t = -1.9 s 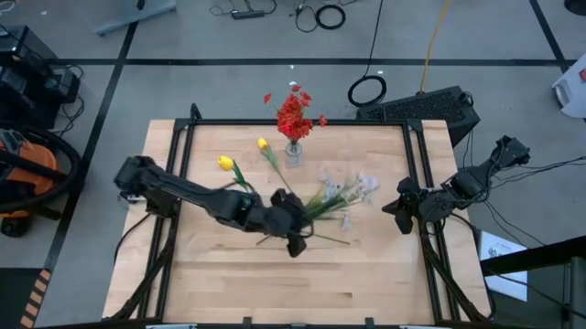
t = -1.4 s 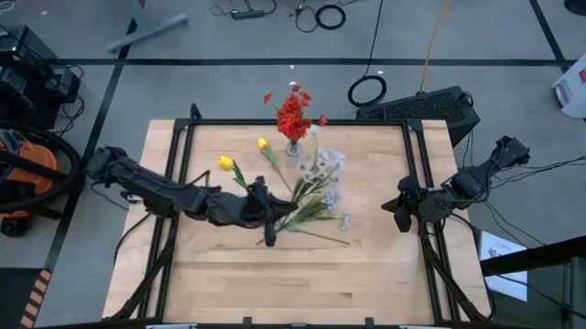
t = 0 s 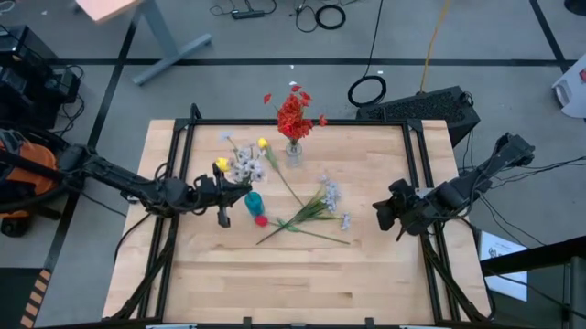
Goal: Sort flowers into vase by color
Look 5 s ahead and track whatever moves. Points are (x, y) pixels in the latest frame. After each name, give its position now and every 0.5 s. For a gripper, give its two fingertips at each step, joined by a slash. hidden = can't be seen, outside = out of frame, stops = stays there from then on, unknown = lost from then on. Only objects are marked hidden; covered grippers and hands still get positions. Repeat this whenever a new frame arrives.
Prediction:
white flower bunch: (244, 168) (248, 170) (252, 172) (255, 174) (260, 184) (262, 189) stops
robot's left gripper: (252, 188)/(252, 189) (253, 188)/(253, 189) (254, 190)/(254, 192) (254, 190)/(254, 192) (253, 187)/(254, 195) (252, 184)/(253, 192) (248, 183)/(250, 191) (239, 182)/(241, 189) (235, 183)/(237, 190) (223, 199)/(226, 204) (210, 201)/(214, 204)

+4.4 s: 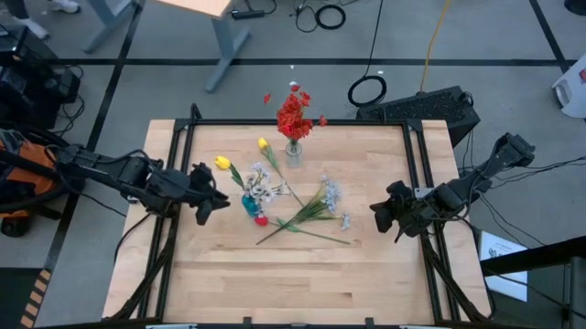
light blue flower bunch: (314, 208) (314, 208) (314, 208) (314, 208) (314, 208) (314, 208) (316, 207) (317, 205) (317, 194) (323, 181) (337, 187)
red tulip: (295, 229) (295, 229) (295, 229) (295, 229) (295, 229) (295, 229) (296, 229) (301, 230) (314, 237) stops
robot's left gripper: (229, 197)/(231, 203) (209, 200)/(214, 203) (213, 198)/(213, 198) (208, 196)/(208, 197) (204, 198)/(204, 198) (203, 199)/(203, 199) (203, 199)/(203, 199) (203, 199)/(203, 199) (204, 198)/(204, 199) (204, 198)/(204, 199) (210, 197)/(210, 197)
robot's right gripper: (370, 207)/(370, 207) (367, 201)/(367, 201) (341, 213)/(341, 213) (315, 212)/(315, 212) (309, 219)/(310, 219) (303, 216)/(310, 219) (295, 216)/(303, 221) (306, 216)/(312, 218) (315, 209)/(316, 209) (335, 202)/(336, 202) (352, 205)/(353, 205)

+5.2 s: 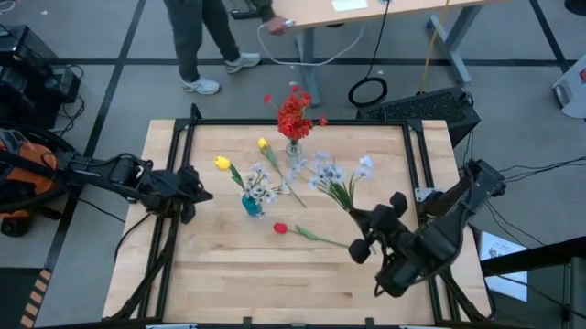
light blue flower bunch: (338, 188) (313, 207) (255, 215) (221, 216) (213, 208) (212, 201) (211, 194) (211, 188) (211, 183) (210, 178) (208, 171)
robot's left gripper: (212, 197)/(212, 197) (227, 214)/(227, 214) (242, 236)/(242, 236) (243, 238)/(240, 243) (248, 222)/(244, 232) (249, 215)/(246, 225) (249, 212)/(247, 222) (248, 212)/(247, 214) (247, 211)/(247, 211) (227, 195)/(227, 195) (221, 182)/(221, 182)
robot's right gripper: (352, 209)/(352, 209) (328, 229)/(328, 229) (282, 239)/(282, 239) (250, 235)/(250, 234) (243, 223)/(243, 222) (241, 213)/(241, 213) (239, 209)/(239, 209) (239, 209)/(239, 208) (238, 206)/(239, 203) (260, 208)/(263, 198) (316, 235)/(317, 234)

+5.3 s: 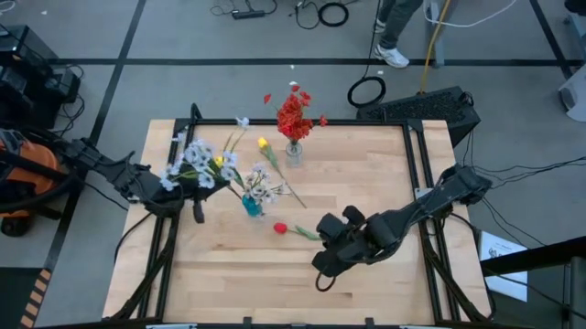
white flower bunch: (260, 190) (260, 190) (260, 190) (255, 186) (251, 193) (249, 199) stops
light blue flower bunch: (207, 167) (220, 168) (230, 170) (233, 174) (237, 172) stops
robot's left gripper: (229, 181)/(229, 181) (238, 181)/(238, 181) (243, 184)/(243, 184) (245, 189)/(245, 189) (244, 191)/(244, 191) (242, 188)/(244, 195) (237, 189)/(239, 197) (219, 189)/(221, 197) (211, 187)/(213, 195) stops
robot's right gripper: (323, 238)/(323, 238) (320, 247)/(320, 247) (316, 250)/(316, 250) (313, 251)/(313, 251) (310, 248)/(310, 247) (308, 242)/(308, 241) (306, 236)/(306, 236) (304, 228)/(304, 228) (310, 229)/(310, 229) (320, 216)/(320, 216) (334, 220)/(334, 220)

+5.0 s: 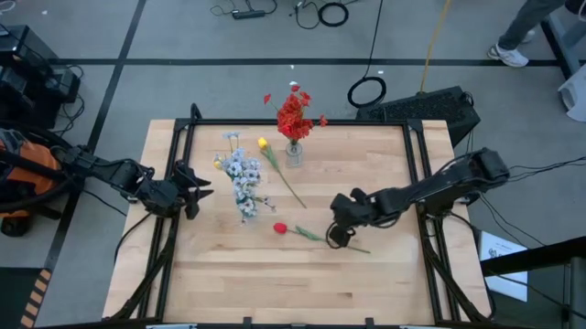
red tulip: (314, 237) (314, 237) (314, 237) (322, 233) (344, 208) (337, 157) (336, 128) (324, 129) (313, 129) (304, 131) (305, 137)
robot's right gripper: (334, 220)/(334, 220) (309, 228)/(310, 222) (302, 238)/(304, 231) (316, 235)/(316, 235) (342, 214)/(342, 214) (337, 157)/(337, 157) (328, 126)/(328, 126) (315, 116)/(315, 116) (310, 120)/(310, 120) (305, 129)/(305, 129) (303, 136)/(304, 135)

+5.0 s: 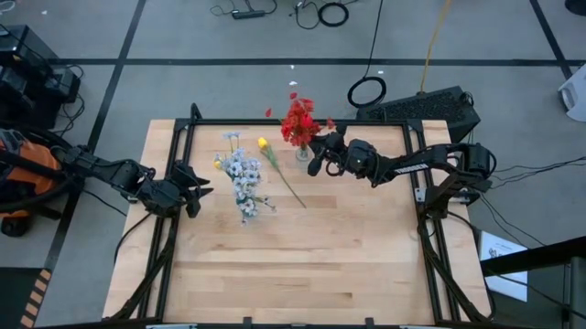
yellow tulip: (277, 168) (277, 168) (277, 168) (277, 168) (277, 168) (277, 168) (277, 170) (290, 189) (309, 214) (312, 219) (311, 219)
robot's right gripper: (303, 136)/(304, 135) (305, 139)/(311, 133) (326, 145)/(331, 138) (313, 191)/(315, 184) (291, 187)/(295, 180) (293, 199)/(299, 192) (297, 208)/(303, 201) (326, 224)/(327, 224) (355, 234)/(355, 233) (346, 230)/(348, 225) (310, 222)/(312, 211)

